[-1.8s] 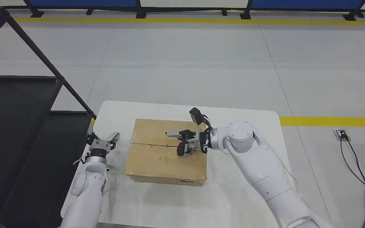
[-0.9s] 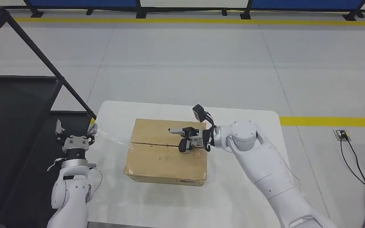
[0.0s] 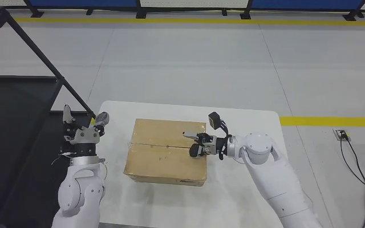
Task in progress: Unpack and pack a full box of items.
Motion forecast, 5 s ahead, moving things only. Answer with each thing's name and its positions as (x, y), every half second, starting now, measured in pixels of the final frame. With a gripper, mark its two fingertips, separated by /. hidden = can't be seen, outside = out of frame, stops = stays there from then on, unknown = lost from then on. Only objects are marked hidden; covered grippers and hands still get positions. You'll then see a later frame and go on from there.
clear packing tape strip: (115, 131) (122, 128) (140, 128) (143, 129) (146, 130) (146, 129) (145, 129) (145, 128) (146, 129) stops
robot's left gripper: (106, 114)/(64, 106) (121, 113)/(81, 101) (151, 119)/(127, 103) (160, 127)/(141, 111) (162, 130)/(144, 117) (157, 127)/(136, 113) (121, 117)/(87, 105) (96, 131)/(57, 116) (110, 134)/(79, 116) (122, 134)/(96, 113) (135, 133)/(121, 109)
robot's right gripper: (184, 132)/(192, 152) (182, 133)/(190, 153) (182, 134)/(190, 153) (187, 134)/(192, 152) (190, 134)/(194, 151) (191, 135)/(195, 152) (188, 133)/(193, 151) (184, 132)/(188, 146) (181, 123)/(189, 141) (178, 125)/(188, 145) (179, 127)/(189, 146)

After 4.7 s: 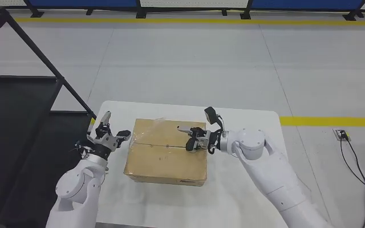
robot's left gripper: (128, 133)/(107, 111) (137, 136)/(127, 112) (138, 138)/(127, 116) (120, 127)/(96, 106) (117, 129)/(91, 108) (117, 133)/(91, 113) (116, 135)/(90, 115) (115, 136)/(88, 116) stops
robot's right gripper: (178, 126)/(188, 146) (180, 127)/(189, 146) (179, 126)/(189, 145) (174, 124)/(184, 139) (168, 117)/(186, 123) (160, 129)/(184, 119) (157, 142)/(188, 124) (153, 137)/(181, 123) (156, 131)/(170, 124) (163, 126)/(163, 126) (159, 130)/(159, 129)

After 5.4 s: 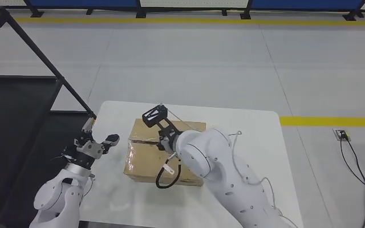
clear packing tape strip: (149, 135) (147, 141) (144, 150) (142, 152) (144, 148) (149, 144) (151, 145) (153, 145) (155, 145) (156, 145) (158, 146)
robot's left gripper: (118, 137)/(90, 117) (128, 137)/(104, 116) (111, 131)/(85, 113) (126, 146)/(113, 126) (125, 145)/(108, 125) (128, 143)/(106, 123) (135, 137)/(119, 117) (136, 135)/(119, 115) (138, 138)/(122, 117) (140, 138)/(126, 117) (141, 139)/(128, 119)
robot's right gripper: (160, 137)/(160, 137) (153, 144)/(153, 144) (149, 151)/(149, 150) (141, 155)/(141, 155) (143, 142)/(143, 142) (155, 137)/(155, 137) (159, 137)/(159, 137) (162, 133)/(162, 134) (164, 134)/(164, 135) (168, 138)/(169, 138) (166, 134)/(177, 140)

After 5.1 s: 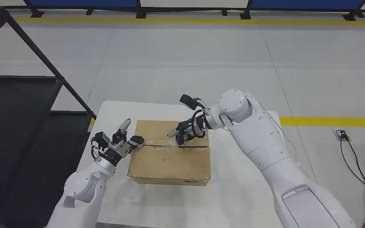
robot's left gripper: (141, 139)/(128, 119) (142, 140)/(129, 119) (142, 139)/(129, 119) (143, 141)/(130, 120) (142, 142)/(130, 121) (142, 142)/(130, 122) (142, 142)/(130, 122) (141, 142)/(127, 123) (125, 140)/(105, 121) (114, 137)/(89, 119) (112, 137)/(86, 119)
robot's right gripper: (167, 134)/(178, 140) (172, 127)/(183, 134) (165, 138)/(191, 129) (166, 146)/(195, 129) (167, 156)/(195, 134) (170, 151)/(200, 133) (185, 141)/(220, 133) (172, 151)/(195, 141) (175, 140)/(182, 138) (176, 148)/(176, 148) (170, 146)/(170, 146)

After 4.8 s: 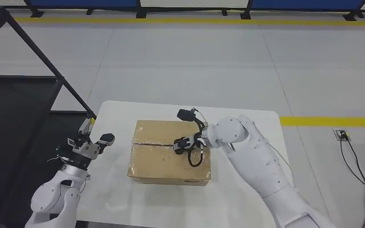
robot's left gripper: (113, 136)/(87, 118) (108, 138)/(81, 121) (105, 139)/(77, 122) (103, 140)/(74, 124) (105, 140)/(77, 123) (110, 137)/(83, 119) (112, 136)/(86, 118) stops
robot's right gripper: (173, 147)/(173, 147) (163, 146)/(163, 146) (154, 147)/(154, 147) (140, 147)/(140, 147) (145, 148)/(146, 148) (156, 144)/(157, 144) (162, 146)/(163, 146) (174, 149)/(174, 149) (175, 145)/(175, 145) (183, 149)/(183, 149) (191, 147)/(192, 147)

